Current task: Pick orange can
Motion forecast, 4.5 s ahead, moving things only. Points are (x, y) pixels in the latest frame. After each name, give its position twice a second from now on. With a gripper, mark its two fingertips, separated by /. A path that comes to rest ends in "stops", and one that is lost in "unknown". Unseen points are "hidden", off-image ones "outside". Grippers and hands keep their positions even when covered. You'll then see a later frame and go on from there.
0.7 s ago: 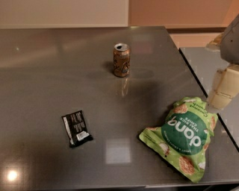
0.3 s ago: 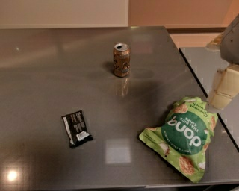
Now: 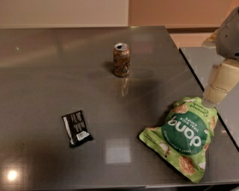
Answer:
robot gripper: (208, 104)/(204, 45) (192, 91)/(191, 41) (177, 82)/(179, 40) (163, 76)/(167, 39) (149, 70)/(156, 39) (137, 70)/(145, 39) (125, 69)/(134, 39) (118, 69)/(128, 40) (116, 67)/(123, 46) (116, 62)/(120, 48)

